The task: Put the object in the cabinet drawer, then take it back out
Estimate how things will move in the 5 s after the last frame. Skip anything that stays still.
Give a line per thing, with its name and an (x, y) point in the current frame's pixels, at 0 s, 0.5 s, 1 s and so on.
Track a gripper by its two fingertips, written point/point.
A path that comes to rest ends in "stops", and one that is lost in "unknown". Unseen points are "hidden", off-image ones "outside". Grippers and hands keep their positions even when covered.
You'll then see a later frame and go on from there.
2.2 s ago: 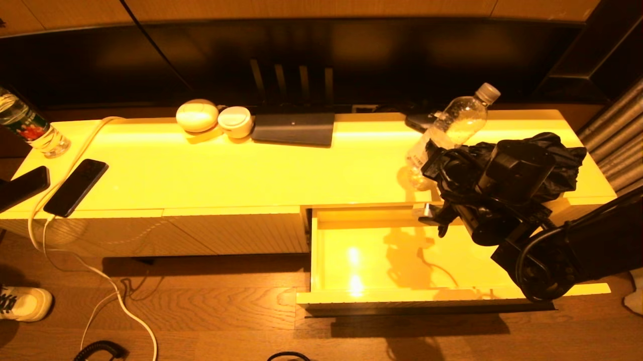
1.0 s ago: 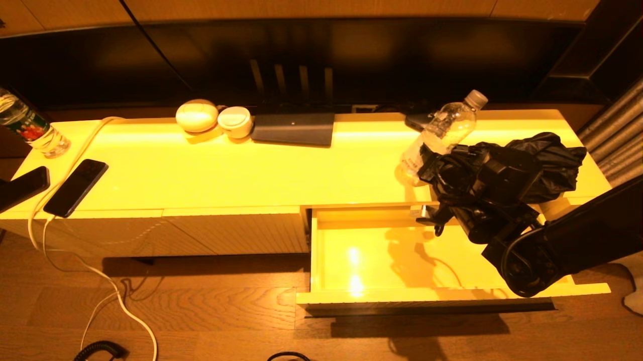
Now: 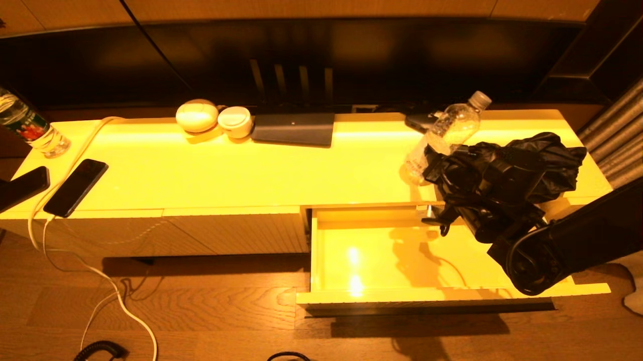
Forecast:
clear plastic bottle with white cap: (448, 136) (442, 139) (440, 142) (437, 147) (433, 148) stops
robot's right gripper: (445, 154)/(428, 146) (440, 157)/(423, 149) (448, 159)/(419, 145) (453, 154)/(418, 136) (455, 141)/(417, 119) (467, 122)/(428, 95) (508, 95)/(469, 56) (563, 107)/(523, 58) (586, 157)/(562, 95) (606, 223)/(618, 151) (592, 260)/(630, 200)

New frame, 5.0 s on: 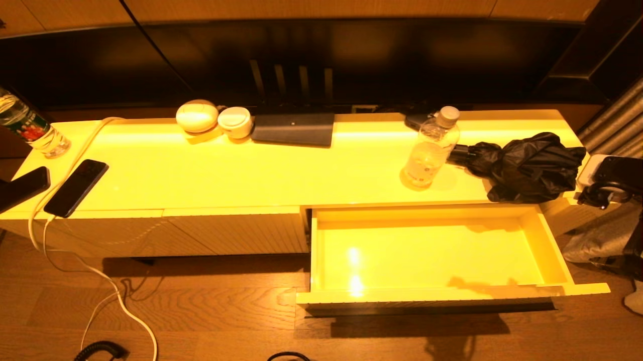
robot's right gripper: (592, 260)/(630, 200) (590, 237)/(618, 219) (594, 240)/(596, 240) (564, 344)/(565, 343) outside outside outside outside (452, 347)/(452, 346) (443, 324)/(444, 323) (432, 301)/(433, 301)

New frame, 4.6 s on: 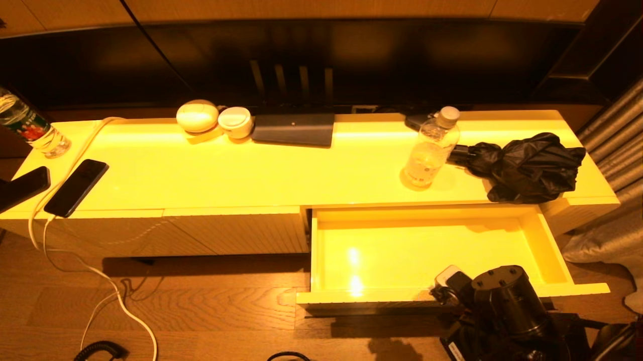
cabinet drawer with black handle: (441, 259) (439, 252) (434, 237) (431, 227) (428, 220) (425, 212) stops
robot's right gripper: (441, 319)/(441, 318) (430, 296)/(431, 296) (425, 270)/(426, 269) (420, 241)/(421, 241) (417, 234)/(417, 234) (414, 225)/(415, 225) (413, 221)/(414, 221) (426, 225)/(427, 225) (491, 229)/(492, 228) outside outside

